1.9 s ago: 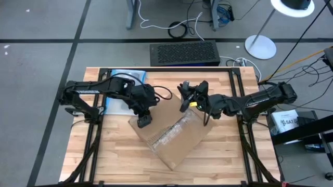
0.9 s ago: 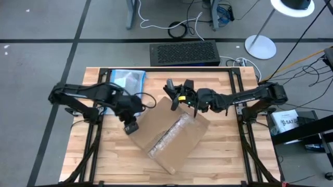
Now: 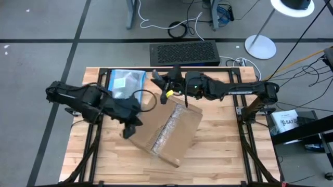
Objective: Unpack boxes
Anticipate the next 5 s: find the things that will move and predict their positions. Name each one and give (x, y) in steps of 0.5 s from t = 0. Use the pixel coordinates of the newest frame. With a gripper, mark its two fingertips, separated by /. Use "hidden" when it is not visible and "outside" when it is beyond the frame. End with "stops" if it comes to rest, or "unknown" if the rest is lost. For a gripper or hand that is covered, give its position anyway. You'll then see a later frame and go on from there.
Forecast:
brown cardboard box: (162, 129) (162, 129) (160, 130) (154, 131) (152, 132) (151, 132) (151, 132) (151, 135) stops
grey utility knife: (158, 81) (178, 99) (190, 113) (179, 104) (170, 93) (169, 89) (169, 88) (163, 90) (157, 93) (154, 94) (151, 96)
robot's left gripper: (142, 124)/(142, 124) (148, 118)/(148, 119) (146, 123)/(146, 124) (137, 129)/(137, 129) (137, 125)/(137, 125) (143, 117)/(143, 117) (148, 120)/(148, 120) (148, 121)/(148, 121) (147, 124)/(146, 124) (137, 134)/(137, 134) (136, 144)/(136, 145)
robot's right gripper: (151, 78)/(152, 76) (177, 98)/(179, 96) (188, 109)/(190, 107) (176, 100)/(178, 98) (168, 89)/(170, 86) (151, 83)/(151, 81) (161, 82)/(160, 80) (149, 85)/(150, 83) (147, 89)/(148, 87) (145, 91)/(145, 89) (141, 92)/(142, 90)

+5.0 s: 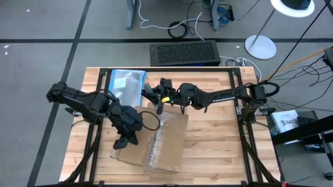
brown cardboard box: (150, 138) (152, 140) (153, 138) (153, 138) (153, 138) (153, 138) (156, 137) (156, 136) (156, 136) (157, 135) (158, 134)
grey utility knife: (151, 96) (151, 97) (151, 98) (151, 97) (152, 98) (153, 100) (157, 102) (157, 103) (158, 103) (159, 103) (167, 92)
robot's left gripper: (136, 144)/(136, 145) (139, 145)/(139, 145) (141, 142)/(141, 142) (141, 142)/(141, 142) (141, 141)/(141, 142) (140, 140)/(140, 140) (143, 134)/(143, 135) (143, 134)/(143, 134) (142, 133)/(142, 133) (143, 132)/(143, 132) (146, 128)/(146, 128)
robot's right gripper: (141, 92)/(142, 90) (140, 94)/(141, 92) (141, 95)/(142, 93) (141, 91)/(142, 89) (141, 93)/(142, 91) (143, 97)/(144, 95) (147, 99)/(148, 97) (148, 88)/(149, 86) (148, 94)/(149, 92) (149, 98)/(151, 96) (156, 81)/(157, 79)

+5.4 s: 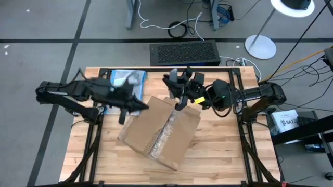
grey utility knife: (173, 84) (172, 95) (174, 94) (173, 93) (173, 93) (174, 91) (177, 90) (178, 91) (178, 91) (187, 87) (192, 91)
robot's left gripper: (149, 108)/(149, 108) (155, 76)/(155, 76) (171, 71)/(171, 71) (180, 76)/(181, 76) (181, 74)/(182, 75) (186, 74)/(186, 74) (186, 70)/(186, 71) (182, 75)/(182, 75) (181, 84)/(182, 84) (166, 71)/(167, 71) (158, 111)/(158, 111)
robot's right gripper: (163, 78)/(164, 75) (162, 90)/(162, 88) (162, 88)/(163, 86) (162, 85)/(163, 82) (162, 85)/(164, 83) (164, 81)/(166, 79) (170, 76)/(172, 74) (171, 79)/(172, 77) (169, 82)/(171, 80) (177, 81)/(179, 79) (189, 81)/(190, 80)

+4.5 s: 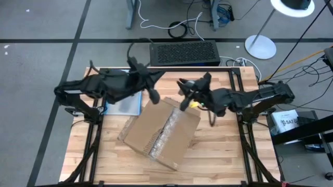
brown cardboard box: (160, 132) (160, 132) (160, 132) (160, 130) (160, 127) (160, 122) (160, 118) (160, 115) (161, 112) (162, 110) (162, 109)
grey utility knife: (187, 87) (192, 91) (186, 95) (185, 93) (185, 93) (187, 95) (189, 96) (190, 97) (192, 96) (193, 95) (192, 93)
clear plastic bag with blue edges: (125, 92) (125, 92) (125, 92) (125, 92) (125, 91) (125, 90) (125, 88) (125, 87) stops
robot's left gripper: (166, 71)/(167, 71) (158, 111)/(158, 111) (161, 122)/(161, 122) (161, 118)/(161, 119) (161, 118)/(161, 118) (159, 109)/(159, 109) (159, 104)/(160, 105) (160, 104)/(160, 105) (160, 102)/(160, 103) (160, 98)/(161, 99) (160, 99)/(161, 99)
robot's right gripper: (177, 81)/(179, 79) (189, 81)/(190, 80) (178, 88)/(180, 87) (177, 89)/(178, 88) (176, 86)/(177, 85) (177, 90)/(178, 88) (181, 93)/(183, 91) (182, 92)/(183, 91) (182, 92)/(183, 90) (185, 92)/(187, 91) (186, 83)/(188, 82)

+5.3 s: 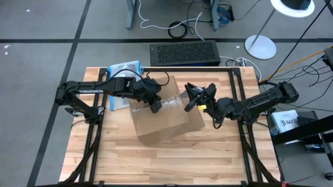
brown cardboard box: (162, 109) (161, 108) (162, 105) (163, 102) (168, 106) stops
grey utility knife: (191, 92) (191, 97) (196, 98) (200, 100) (220, 86) (244, 82) (239, 103) (233, 122) (227, 137) (221, 153) (216, 163)
robot's left gripper: (160, 98)/(161, 99) (160, 95)/(160, 95) (160, 92)/(160, 92) (161, 92)/(161, 92) (167, 94)/(167, 95) (170, 96)/(170, 96) (168, 97)/(168, 98) (168, 98)/(168, 98) (164, 102)/(165, 103) (163, 104)/(164, 105) (162, 106)/(162, 107)
robot's right gripper: (185, 85)/(187, 84) (185, 91)/(187, 90) (187, 102)/(188, 100) (192, 94)/(194, 92) (209, 79)/(211, 77) (233, 74)/(235, 72) (222, 91)/(224, 88) (201, 129)/(200, 125) (206, 134)/(206, 132) (205, 151)/(206, 150) (209, 165)/(210, 164)

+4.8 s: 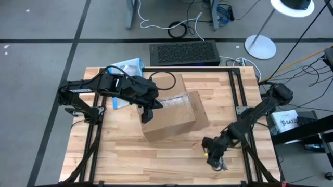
grey utility knife: (217, 162) (213, 164) (209, 165) (206, 165) stops
robot's left gripper: (162, 107)/(162, 107) (162, 106)/(162, 107) (162, 107)/(162, 107) (156, 108)/(156, 109) (152, 109)/(152, 109) (157, 113)/(157, 113) (157, 117)/(157, 118) (158, 121)/(158, 121) (159, 125)/(159, 125) (165, 116)/(165, 117) (144, 87)/(144, 88)
robot's right gripper: (209, 162)/(210, 161) (202, 167)/(203, 166) (203, 165)/(205, 163) (201, 162)/(205, 158) (199, 146)/(202, 141) (187, 122)/(190, 116) (177, 109)/(179, 103) (175, 109)/(175, 102) (174, 94)/(175, 88) (178, 92)/(180, 85) (168, 110)/(171, 104)

